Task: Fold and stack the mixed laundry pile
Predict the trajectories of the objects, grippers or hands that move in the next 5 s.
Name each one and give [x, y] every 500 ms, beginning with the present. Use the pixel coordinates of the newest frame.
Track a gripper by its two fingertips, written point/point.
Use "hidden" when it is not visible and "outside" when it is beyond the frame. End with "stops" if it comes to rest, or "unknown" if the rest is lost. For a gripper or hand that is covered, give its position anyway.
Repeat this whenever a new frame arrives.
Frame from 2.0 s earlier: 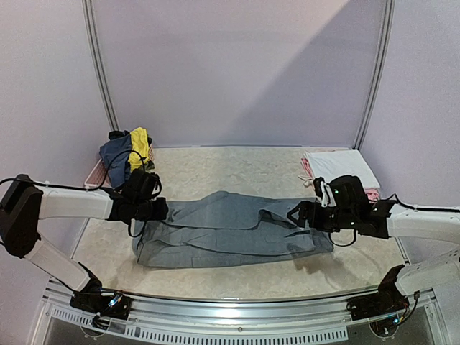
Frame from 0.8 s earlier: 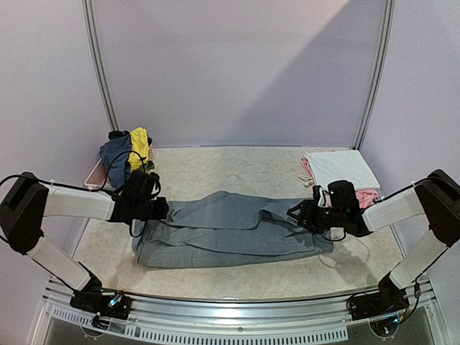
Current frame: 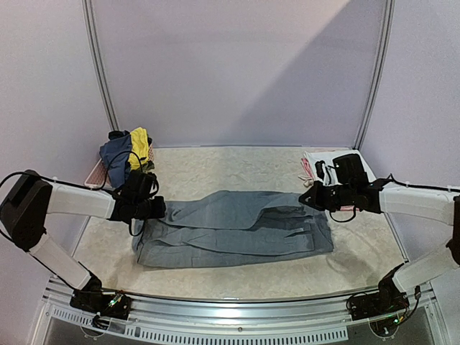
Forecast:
grey button-up shirt: [233, 229] [232, 230] [232, 231] [232, 231] [232, 231] [233, 230] [233, 230] [231, 233] [226, 244] stops
robot's left gripper: [157, 208]/[164, 207] [157, 210]/[164, 209] [152, 207]/[159, 207] [162, 212]/[174, 213] [179, 238]/[191, 240] [178, 239]/[189, 240] [176, 224]/[187, 226] [180, 204]/[190, 205] [192, 194]/[201, 195] [178, 178]/[191, 179] [160, 223]/[173, 224]
robot's right gripper: [300, 199]/[300, 200] [308, 224]/[310, 224] [310, 221]/[318, 222] [287, 194]/[296, 195] [280, 209]/[289, 209] [284, 211]/[292, 210] [287, 223]/[295, 223] [269, 246]/[278, 244] [251, 272]/[262, 267] [260, 217]/[281, 211] [252, 192]/[268, 191]

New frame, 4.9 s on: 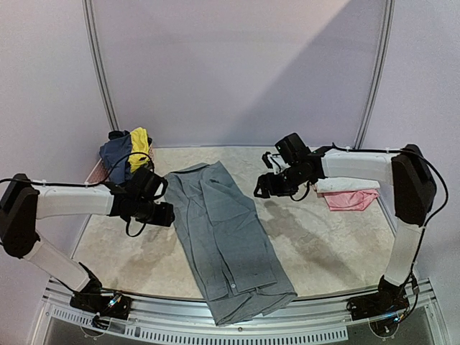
grey button-up shirt: [226, 244] [226, 244] [226, 244] [228, 240] [229, 234] [232, 228] [235, 224] stops
robot's left gripper: [160, 217]/[174, 218] [167, 229]/[178, 229] [176, 225]/[184, 224] [189, 213]/[190, 213] [202, 201]/[203, 201] [197, 196]/[200, 196] [191, 189]/[201, 189] [175, 190]/[198, 193] [176, 230]/[198, 238] [189, 253]/[207, 263] [190, 261]/[207, 270]
robot's right gripper: [256, 194]/[272, 193] [242, 195]/[254, 196] [238, 199]/[242, 201] [244, 203]/[245, 203] [260, 199]/[261, 199] [260, 183]/[261, 183] [258, 182]/[269, 185] [266, 177]/[284, 180] [268, 224]/[288, 223] [260, 251]/[281, 246] [267, 263]/[288, 257]

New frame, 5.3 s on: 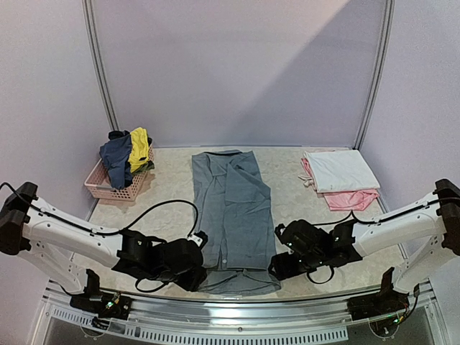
grey button-up shirt: [235, 224] [235, 224] [235, 224] [235, 225] [235, 221] [234, 211] [233, 200] [233, 194] stops
robot's left gripper: [189, 268]/[206, 277] [188, 277]/[202, 284] [195, 281]/[205, 285] [200, 286]/[200, 286] [199, 278]/[199, 278] [196, 254]/[196, 254] [194, 218]/[194, 218] [192, 191]/[192, 191] [193, 190]/[193, 190] [195, 193]/[195, 193] [194, 196]/[195, 196]
robot's right gripper: [269, 272]/[286, 266] [270, 281]/[277, 279] [272, 283]/[276, 282] [274, 283]/[275, 282] [279, 275]/[280, 274] [279, 244]/[280, 244] [277, 204]/[278, 204] [269, 175]/[270, 175] [263, 175]/[264, 174] [262, 178]/[263, 178] [259, 184]/[262, 183]

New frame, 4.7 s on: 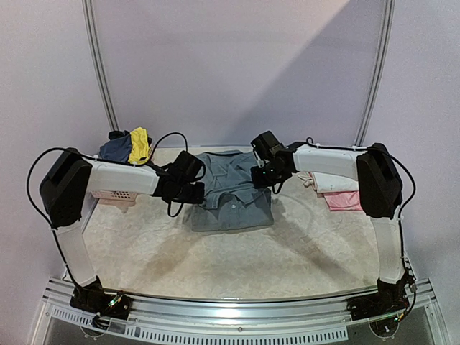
robot's left gripper: [195, 195]/[195, 195] [184, 193]/[196, 194] [171, 171]/[188, 172] [194, 206]/[201, 208] [207, 212]/[212, 213] [218, 208]/[225, 210] [211, 185]/[218, 186] [204, 179]/[217, 182] [207, 217]/[214, 219] [199, 220]/[207, 223] [219, 205]/[227, 208]
robot's right gripper: [261, 181]/[262, 181] [259, 178]/[269, 177] [255, 174]/[268, 172] [224, 206]/[227, 205] [227, 217]/[230, 217] [230, 220]/[233, 219] [233, 224]/[236, 224] [227, 209]/[237, 208] [225, 196]/[233, 195] [226, 196]/[233, 196] [228, 186]/[237, 186]

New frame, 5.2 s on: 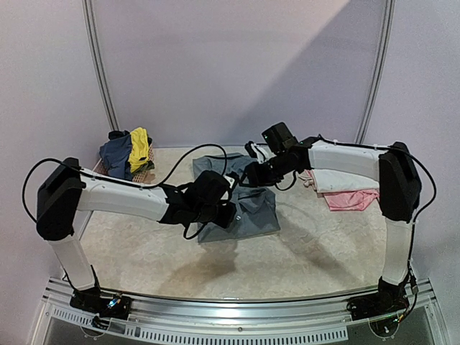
grey button-up shirt: [235, 198] [235, 198] [235, 198] [235, 198] [235, 198] [235, 198] [235, 198] [235, 198] [235, 198] [238, 202] [242, 210]
robot's left gripper: [228, 209]/[235, 212] [238, 215]/[244, 218] [238, 217]/[244, 220] [239, 217]/[244, 219] [239, 216]/[245, 219] [237, 220]/[242, 222] [234, 226]/[239, 228] [229, 217]/[235, 220] [225, 213]/[231, 216] [213, 230]/[218, 232] [205, 246]/[210, 249]
robot's right gripper: [240, 184]/[251, 184] [256, 212]/[266, 212] [251, 210]/[261, 210] [252, 211]/[263, 211] [248, 209]/[258, 209] [237, 192]/[244, 193] [238, 171]/[244, 175] [249, 165]/[256, 169] [248, 202]/[253, 203] [257, 219]/[261, 219] [266, 240]/[271, 240]

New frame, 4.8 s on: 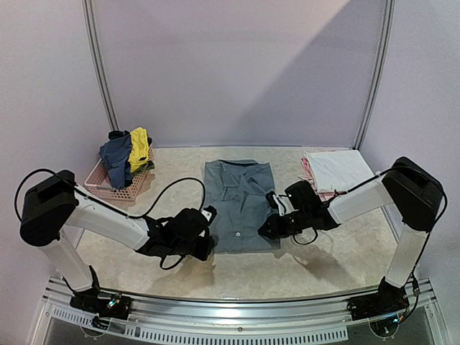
grey button-up shirt: [241, 207] [246, 216] [246, 215] [246, 214] [246, 213] [246, 213] [246, 213] [246, 213] [245, 229] [246, 237] [248, 240]
robot's left gripper: [208, 242]/[213, 244] [214, 229]/[220, 232] [241, 225]/[246, 229] [243, 228]/[248, 232] [239, 215]/[253, 236] [242, 243]/[242, 266] [247, 245]/[245, 263] [246, 254]/[246, 254] [244, 272]/[244, 272] [242, 279]/[242, 279] [244, 270]/[244, 270]
robot's right gripper: [260, 232]/[264, 232] [264, 221]/[269, 220] [268, 219]/[273, 219] [267, 217]/[272, 217] [273, 202]/[279, 202] [286, 206]/[305, 206] [291, 207]/[311, 207] [291, 207]/[311, 206] [277, 204]/[289, 202] [249, 230]/[251, 229] [250, 255]/[251, 255]

